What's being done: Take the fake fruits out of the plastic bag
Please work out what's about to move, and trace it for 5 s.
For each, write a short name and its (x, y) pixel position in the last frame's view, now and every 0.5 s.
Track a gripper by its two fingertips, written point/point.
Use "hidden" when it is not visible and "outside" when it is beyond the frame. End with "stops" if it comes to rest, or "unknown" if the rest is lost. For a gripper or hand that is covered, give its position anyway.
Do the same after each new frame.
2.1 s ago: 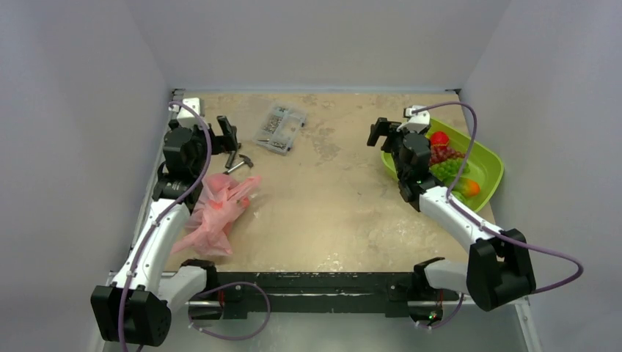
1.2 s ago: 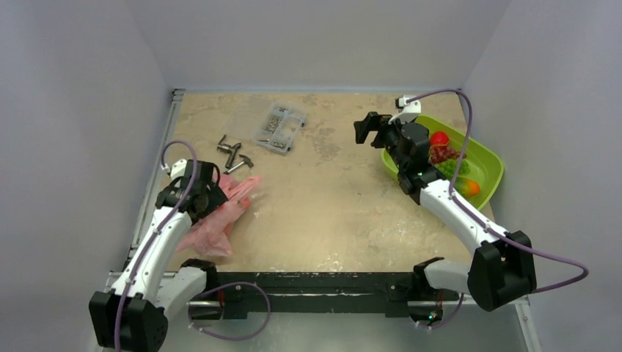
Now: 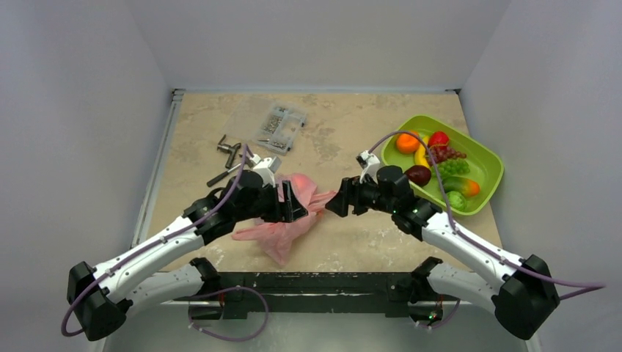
robot's left gripper: (290, 211)/(306, 212) (298, 246)/(310, 247) (275, 219)/(298, 222) (284, 211)/(301, 212) (296, 209)/(299, 209) (302, 206)/(302, 206) (300, 202)/(300, 202) (273, 176)/(273, 176) (261, 186)/(261, 186) (260, 189)/(260, 189) (254, 196)/(254, 196)
robot's right gripper: (325, 205)/(339, 200) (302, 220)/(311, 215) (302, 245)/(306, 242) (304, 245)/(305, 245) (306, 242)/(307, 242) (301, 234)/(311, 226) (300, 223)/(301, 222) (321, 241)/(321, 241) (314, 226)/(323, 217) (286, 233)/(302, 212) (309, 214)/(309, 214)

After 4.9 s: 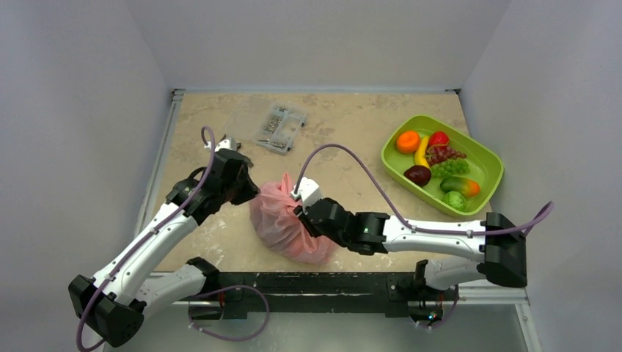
pink plastic bag: (290, 223) (293, 226) (291, 227) (291, 227) (295, 217) (298, 214) (303, 212) (304, 210) (303, 208) (298, 193) (275, 160)
robot's left gripper: (258, 190)/(258, 190) (239, 216)/(257, 210) (258, 190)/(281, 194) (264, 195)/(285, 200) (252, 189)/(252, 189) (232, 204)/(232, 204) (242, 188)/(264, 195) (266, 204)/(290, 219) (262, 225)/(280, 235) (255, 205)/(255, 205) (199, 158)/(199, 158)
robot's right gripper: (301, 216)/(306, 212) (311, 210)/(311, 210) (307, 217)/(307, 217) (309, 216)/(309, 216) (323, 199)/(323, 199) (340, 197)/(343, 196) (324, 183)/(350, 176) (316, 169)/(344, 163) (307, 160)/(333, 153) (311, 146)/(311, 146) (319, 69)/(319, 69)

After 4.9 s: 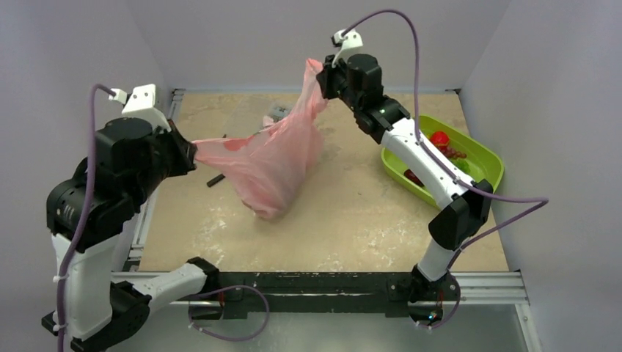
pink plastic bag: (272, 159) (283, 162) (287, 165) (288, 168) (284, 185) (289, 190) (295, 192) (298, 194) (302, 194) (301, 193) (298, 190)
robot's left gripper: (195, 148)/(195, 148) (254, 215)/(254, 215) (263, 205)/(263, 205) (263, 204)/(263, 204) (259, 210)/(259, 210) (239, 228)/(253, 230) (244, 156)/(271, 167) (302, 170)/(318, 194) (300, 170)/(300, 170) (289, 155)/(289, 155) (261, 163)/(289, 172)
robot's right gripper: (317, 76)/(317, 76) (329, 136)/(352, 131) (316, 172)/(334, 157) (283, 189)/(284, 189) (284, 207)/(289, 204) (293, 212)/(310, 204) (304, 211)/(319, 205) (314, 216)/(321, 213) (313, 220)/(319, 218) (318, 229)/(323, 228) (303, 212)/(312, 207)

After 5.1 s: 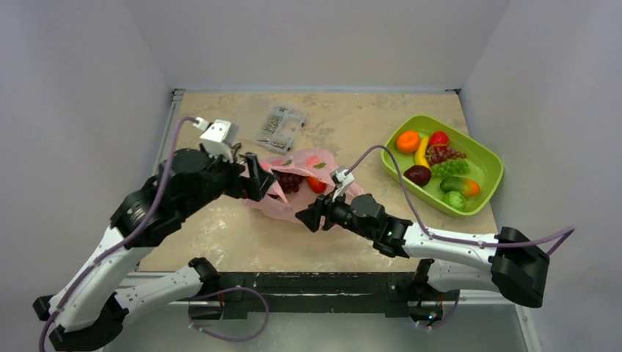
red-orange mango: (316, 182) hidden hidden hidden hidden (316, 175) (314, 171) (314, 169) hidden hidden hidden
robot's left gripper: (246, 168)/(274, 176) (248, 214)/(272, 218) (250, 233)/(265, 236) (257, 234)/(257, 234) (268, 228)/(268, 228) (267, 228)/(267, 228) (265, 231)/(265, 231) (266, 232)/(266, 232) (270, 233)/(270, 233) stops
robot's right gripper: (296, 213)/(306, 207) (265, 240)/(273, 231) (266, 236)/(275, 228) (292, 206)/(308, 200) (294, 188)/(315, 180) (289, 179)/(305, 171) (295, 180)/(313, 170) (305, 174)/(306, 173) (298, 181)/(300, 180) (271, 184)/(289, 182) (272, 173)/(290, 177)

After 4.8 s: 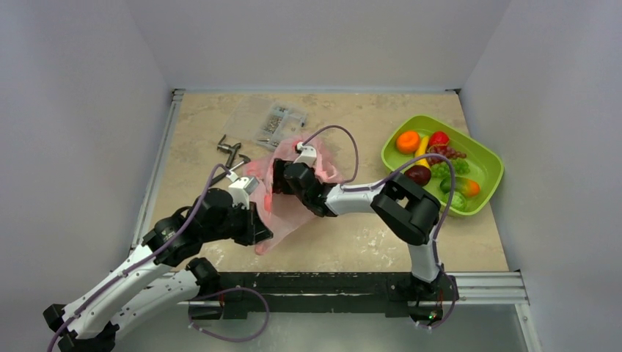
dark purple grape bunch: (289, 181) (289, 182) (287, 190) (288, 192) (298, 188) (338, 153) (384, 136) (405, 152) stops
robot's left gripper: (272, 235)/(272, 235) (269, 235)/(269, 235) (267, 233)/(267, 233) (270, 231)/(270, 231) (264, 230)/(264, 230) (266, 231)/(266, 231) (270, 233)/(270, 233) (270, 233)/(270, 233) (269, 234)/(269, 234) (267, 234)/(269, 235) (257, 242)/(272, 245)
robot's right gripper: (268, 176)/(290, 178) (285, 174)/(289, 174) (287, 196)/(288, 196) (289, 190)/(290, 189) (298, 189)/(300, 188) (333, 156)/(335, 155) (399, 125)/(401, 126) (394, 134)/(417, 145) (334, 152)/(359, 145) (282, 217)/(295, 199) (281, 218)/(296, 202)

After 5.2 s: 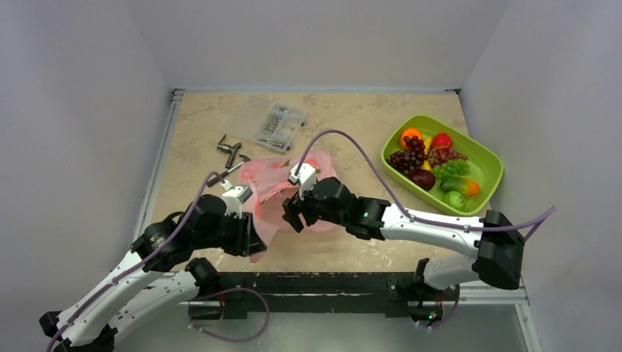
pink plastic bag: (293, 196) (293, 197) (293, 197) (288, 198) (272, 197) (263, 196) (265, 195) (271, 195) stops
red-orange mango: hidden hidden hidden (309, 175) (289, 173) hidden hidden (278, 193) (288, 199) (355, 162) (442, 137)
robot's left gripper: (260, 246)/(265, 247) (266, 242)/(266, 242) (259, 247)/(259, 247) (257, 250)/(257, 250) (239, 248)/(239, 248) (240, 252)/(240, 252) (242, 254)/(242, 254) (242, 253)/(242, 253) (242, 246)/(242, 246) (239, 242)/(239, 242) (239, 242)/(239, 242)
robot's right gripper: (283, 215)/(297, 200) (292, 206)/(301, 197) (281, 189)/(306, 179) (279, 188)/(301, 173) (276, 188)/(293, 168) (265, 186)/(275, 174) (269, 186)/(274, 179) (275, 202)/(282, 196) (290, 214)/(296, 207) (346, 165)/(356, 162) (429, 154)/(438, 160)

